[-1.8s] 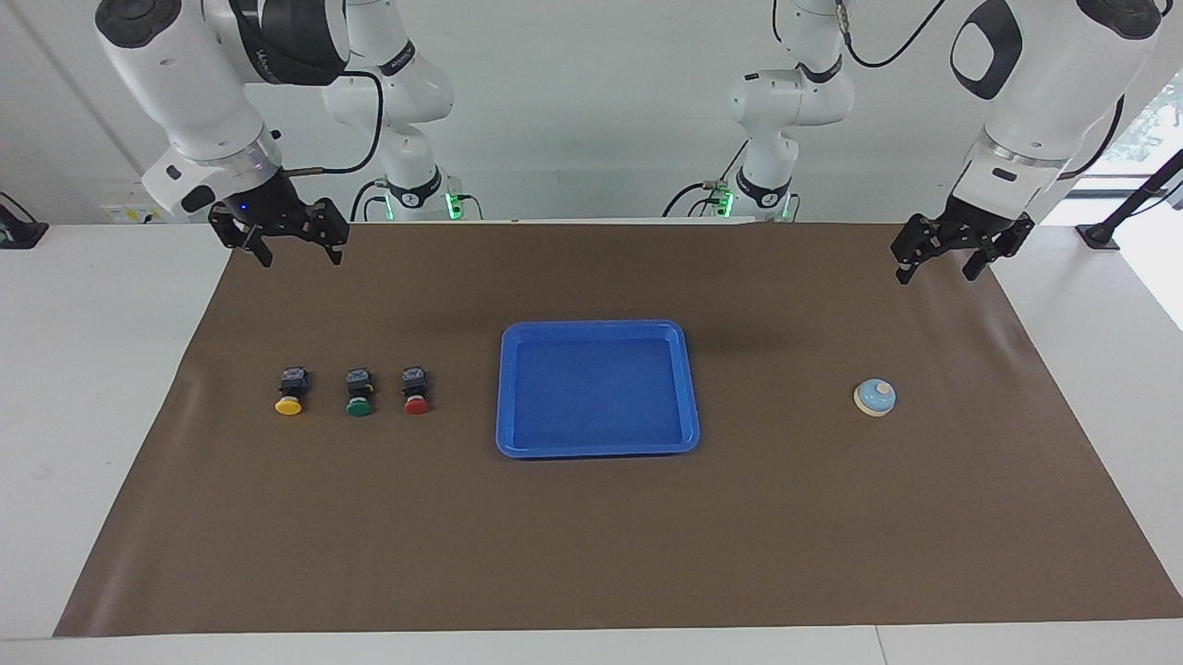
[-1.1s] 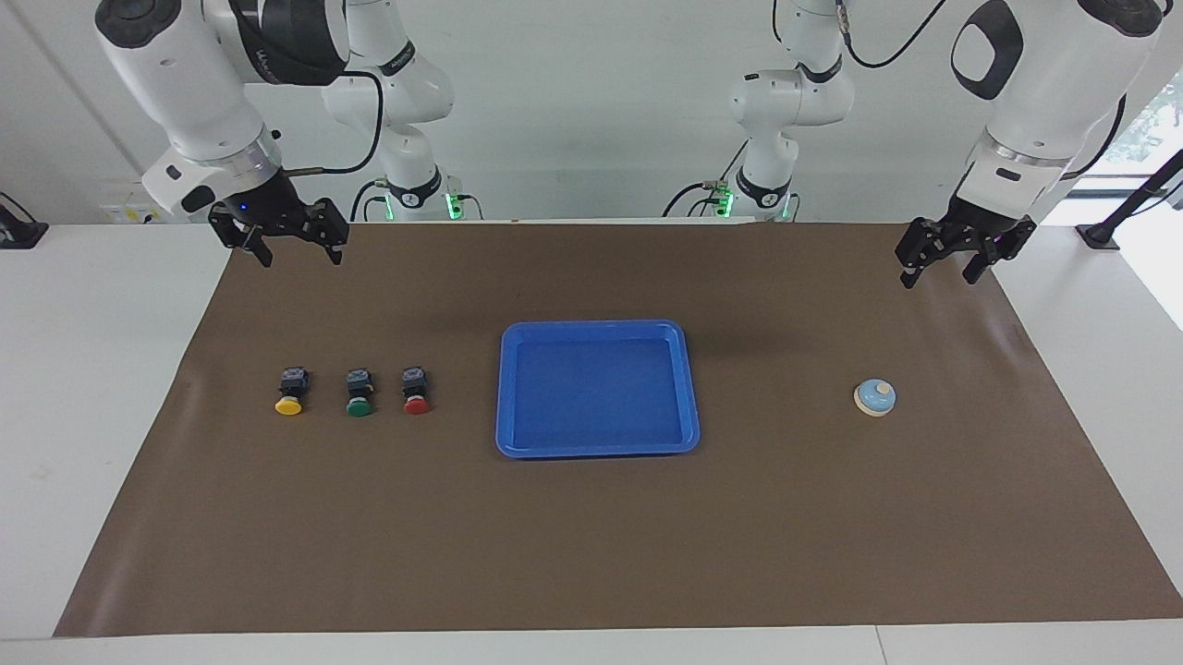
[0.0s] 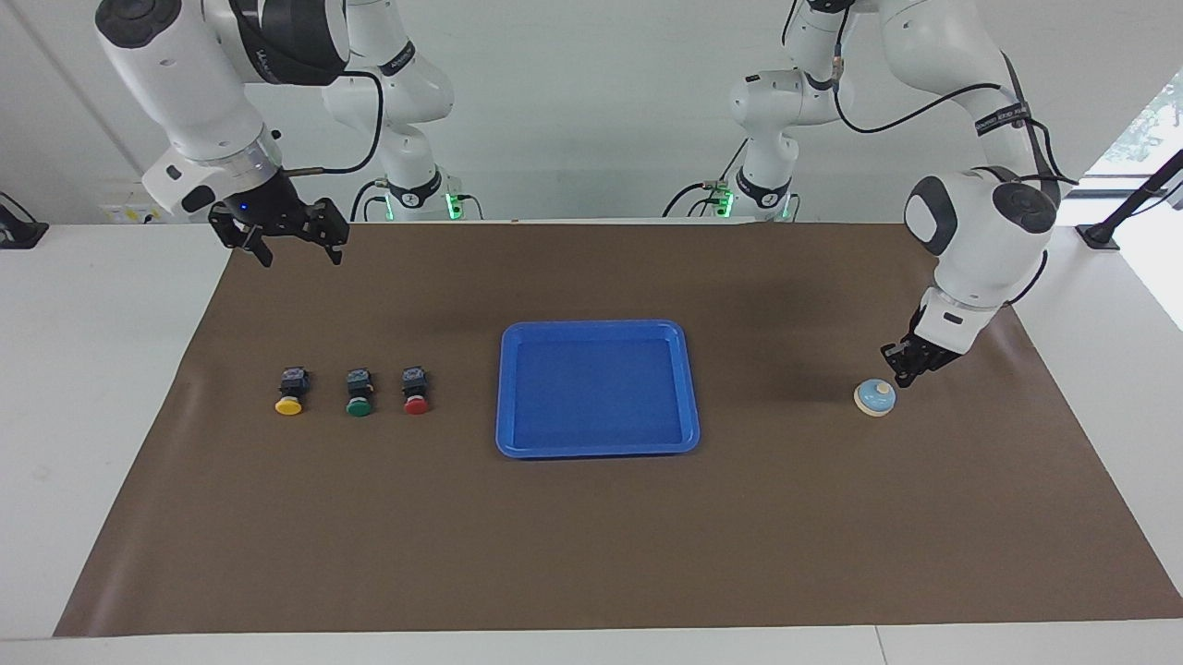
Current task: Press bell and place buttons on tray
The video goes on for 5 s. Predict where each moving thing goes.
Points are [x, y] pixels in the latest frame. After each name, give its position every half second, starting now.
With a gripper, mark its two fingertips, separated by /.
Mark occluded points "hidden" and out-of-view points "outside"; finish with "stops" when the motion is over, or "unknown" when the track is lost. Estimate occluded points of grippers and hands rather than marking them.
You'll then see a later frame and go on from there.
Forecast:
robot's left gripper: [905, 380]/[906, 380] [891, 391]/[891, 391] [891, 393]/[892, 393] [912, 355]/[933, 352] [888, 284]/[946, 278] [881, 265]/[940, 261] stops

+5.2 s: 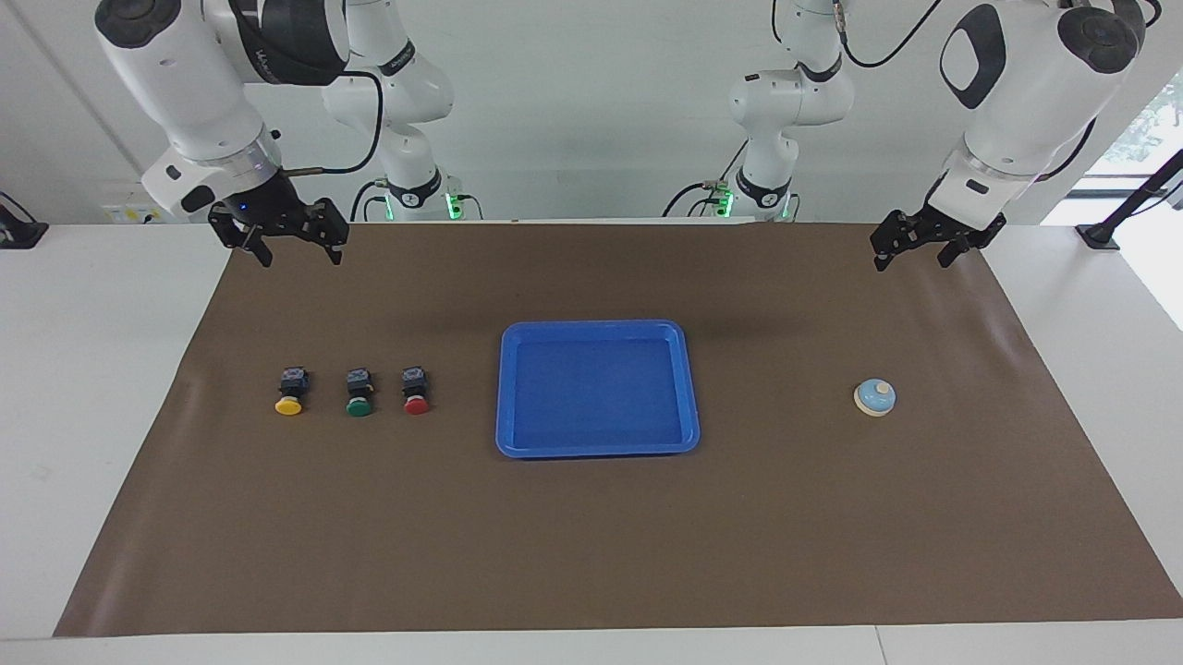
yellow push button: [290, 390] [290, 390] [290, 390] [290, 390] [290, 390] [290, 390] [289, 391] [325, 394] [395, 398] [505, 396] [547, 396]
robot's right gripper: [270, 261]/[334, 259] [226, 274]/[290, 274] [213, 335]/[271, 334] [239, 360]/[292, 359] [253, 367]/[306, 364] [258, 381]/[310, 375] [267, 384]/[311, 380] [279, 389]/[302, 386] [353, 390]/[378, 388] [515, 386]/[538, 386] [536, 389]/[558, 390]

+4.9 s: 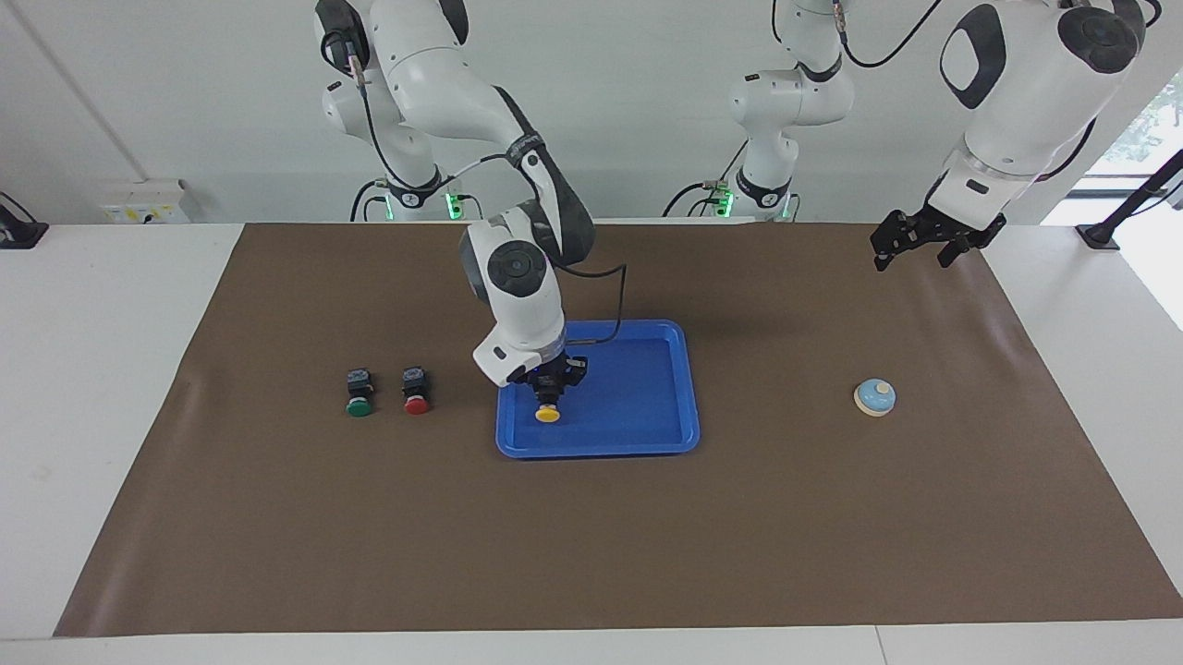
green push button: [359, 392] [359, 392] [359, 392] [359, 392] [359, 392] [359, 392] [359, 392] [362, 392] [380, 393] [474, 381] [584, 384]
robot's right gripper: [537, 390]/[559, 391] [538, 382]/[559, 385] [521, 367]/[571, 371] [374, 374]/[431, 372] [322, 394]/[376, 391] [330, 387]/[382, 381] [335, 391]/[386, 385] [352, 393]/[378, 389] [355, 397]/[379, 394] [471, 378]/[498, 377] [582, 383]/[605, 384]

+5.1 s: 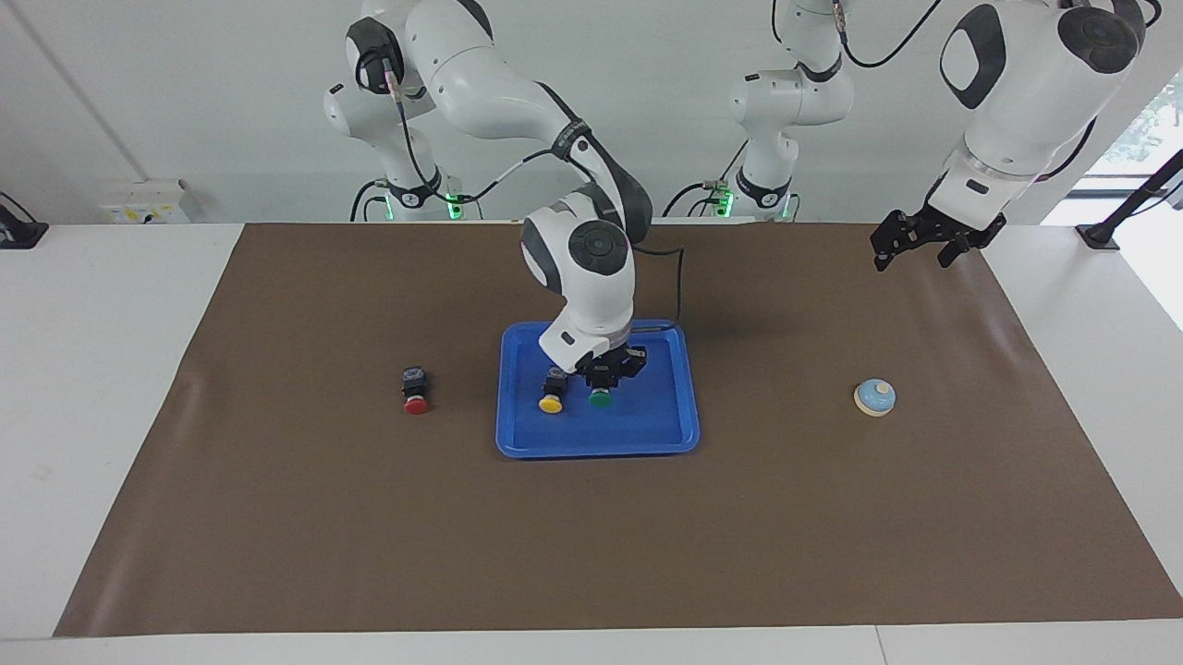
robot's right gripper: [588, 383]/[612, 384] [603, 382]/[625, 383] [591, 387]/[614, 389] [575, 382]/[620, 387] [479, 374]/[534, 382] [377, 369]/[434, 366] [380, 377]/[432, 374] [384, 376]/[434, 374] [388, 386]/[438, 384] [391, 388]/[437, 386] [407, 390]/[429, 390]

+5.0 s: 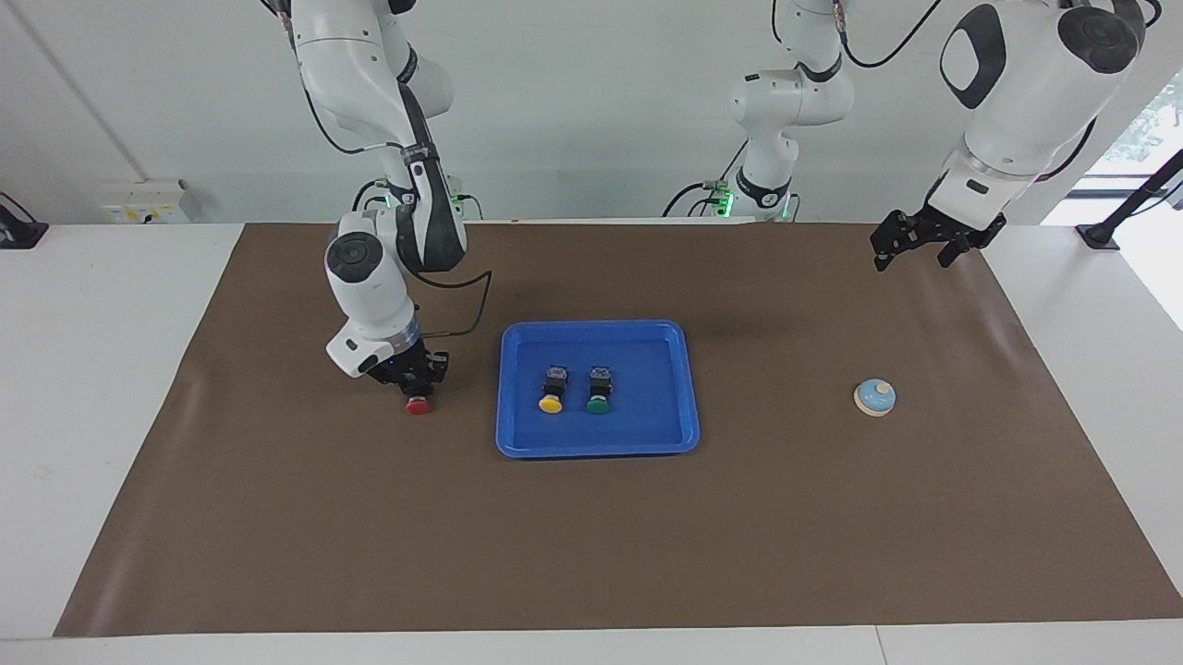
red push button: [418, 390] [458, 382] [535, 384] [611, 386] [634, 381] [645, 383] stops
robot's right gripper: [407, 390]/[429, 390] [447, 381]/[470, 379] [540, 378]/[564, 379] [597, 383]/[620, 385] [622, 376]/[644, 378] [631, 380]/[656, 383] [616, 380]/[666, 385] [562, 368]/[617, 376] [422, 336]/[484, 338] [326, 291]/[392, 287] [293, 273]/[359, 271]

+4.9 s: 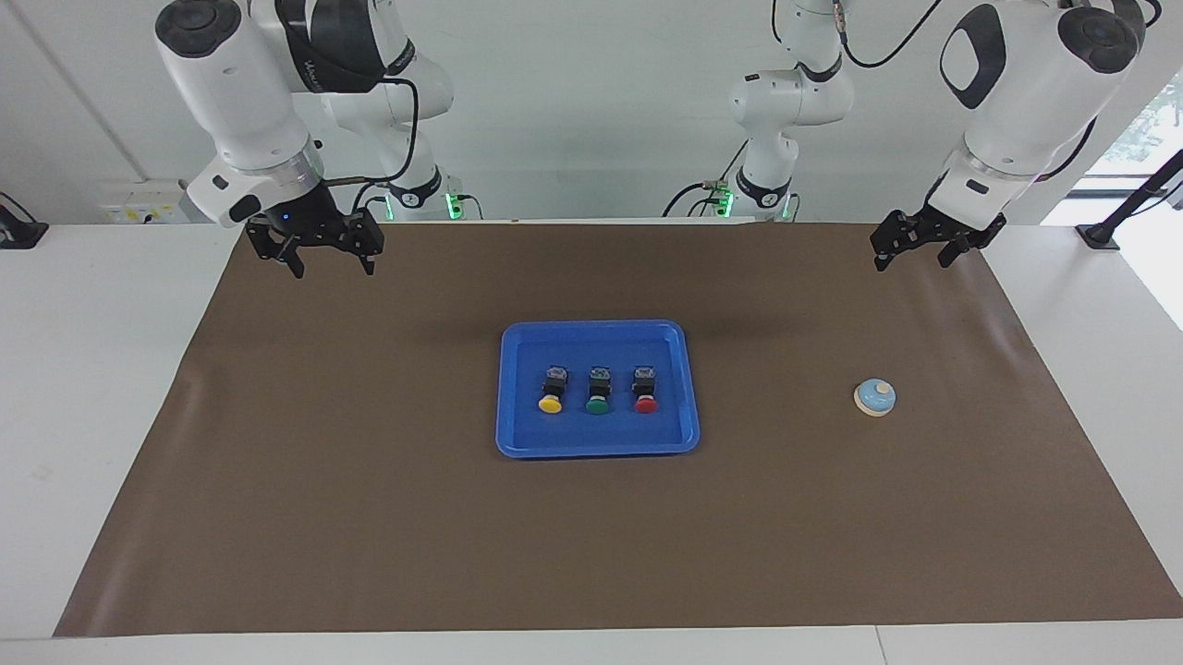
robot's right gripper: [302, 272]/[367, 270] [278, 274]/[346, 273] [264, 271]/[331, 271] [256, 264]/[322, 266] [261, 258]/[326, 260] stops

